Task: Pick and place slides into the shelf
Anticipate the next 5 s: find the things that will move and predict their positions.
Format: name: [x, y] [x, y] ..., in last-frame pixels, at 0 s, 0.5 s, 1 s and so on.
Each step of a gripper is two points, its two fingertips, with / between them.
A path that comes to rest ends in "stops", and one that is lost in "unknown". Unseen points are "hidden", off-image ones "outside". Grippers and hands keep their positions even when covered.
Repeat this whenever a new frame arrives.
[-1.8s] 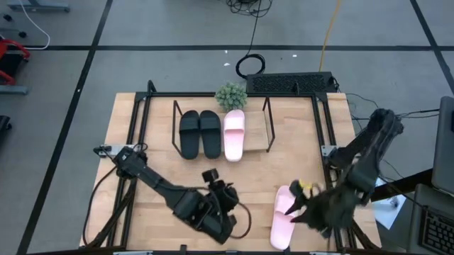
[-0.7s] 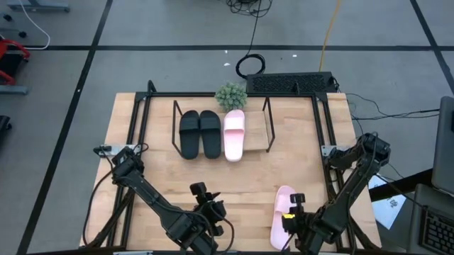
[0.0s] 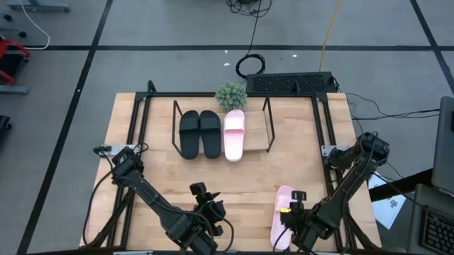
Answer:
pink slide sandal: [283, 217] [284, 214] [287, 215] [294, 209] [297, 202] [298, 199] [298, 199] [297, 194] [297, 191] [293, 196] [275, 181]
robot's right gripper: [288, 219]/[288, 211] [291, 211]/[292, 204] [297, 214]/[298, 207] [302, 207]/[304, 201] [305, 197]/[308, 191] [303, 195]/[306, 190] [302, 195]/[305, 190] [302, 187]/[305, 182] [306, 181]/[306, 180] [306, 178]/[306, 178] [280, 176]/[280, 175]

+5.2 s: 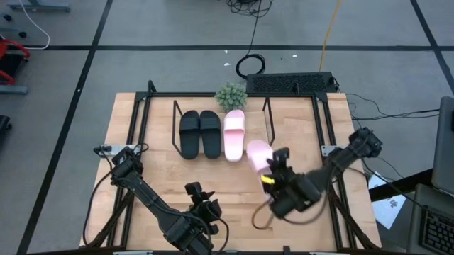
pink slide sandal: [264, 171] [252, 143] [252, 133] [255, 129] [255, 124] [256, 126] [256, 129] [255, 131] [254, 133] stops
robot's left gripper: [214, 191]/[217, 199] [213, 189]/[216, 196] [191, 167]/[196, 174] [182, 163]/[188, 169] stops
robot's right gripper: [269, 160]/[269, 160] [258, 128]/[258, 128] [254, 116]/[254, 116] [256, 115]/[256, 115] [257, 110]/[257, 110] [260, 112]/[260, 112] [258, 116]/[258, 116] [256, 121]/[256, 121] [257, 124]/[257, 124] [257, 128]/[258, 125] [258, 132]/[259, 127]

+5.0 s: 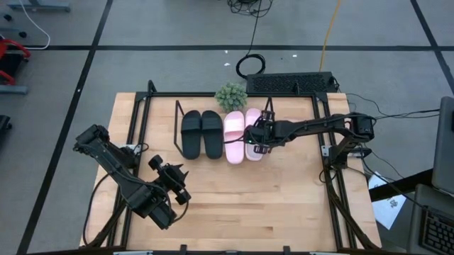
robot's left gripper: [183, 164]/[188, 170] [183, 164]/[188, 170] [183, 164]/[188, 170] [183, 164]/[188, 170] [183, 164]/[188, 170] [183, 164]/[188, 170] [181, 171]/[185, 178] [173, 194]/[176, 202] [163, 211]/[164, 221] [161, 211]/[162, 222] [178, 202]/[181, 211]
robot's right gripper: [258, 132]/[259, 127] [259, 136]/[260, 130] [260, 136]/[261, 130] [261, 137]/[263, 131] [262, 141]/[264, 134] [257, 153]/[258, 146] [261, 187]/[261, 179] [280, 212]/[279, 202] [306, 226]/[302, 216] [312, 221]/[308, 211] [310, 214]/[305, 205]

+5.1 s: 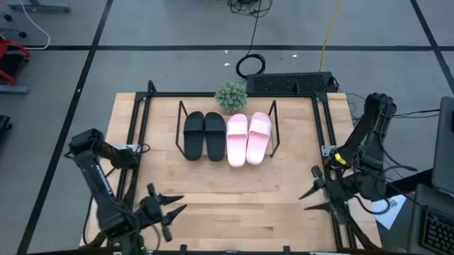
robot's left gripper: [183, 198]/[186, 206] [193, 173]/[197, 180] [195, 146]/[197, 154] [175, 142]/[176, 150] [181, 143]/[181, 151] [186, 132]/[187, 138] [186, 143]/[187, 149] [184, 146]/[185, 152] [185, 140]/[186, 147] [185, 140]/[186, 147] [187, 145]/[187, 151]
robot's right gripper: [305, 210]/[301, 201] [302, 191]/[297, 183] [307, 176]/[304, 167] [312, 169]/[308, 161] [315, 165]/[311, 157] [318, 161]/[314, 153] [315, 161]/[312, 154] [308, 170]/[304, 162] [302, 160]/[300, 153] [292, 164]/[290, 157] [291, 161]/[289, 154]

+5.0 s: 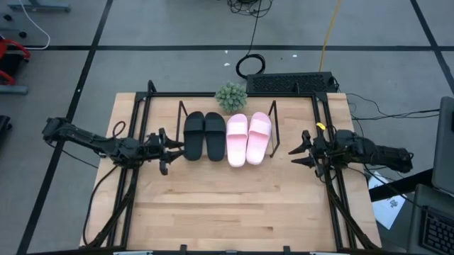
robot's left gripper: [187, 145]/[187, 151] [176, 143]/[176, 150] [175, 147]/[175, 154] [177, 150]/[178, 157] [175, 149]/[176, 155] [174, 145]/[176, 151] [171, 139]/[174, 145] stops
robot's right gripper: [291, 161]/[289, 154] [291, 160]/[289, 154] [291, 157]/[289, 151] [292, 154]/[290, 148] [286, 146]/[285, 140] [283, 140]/[283, 135] stops

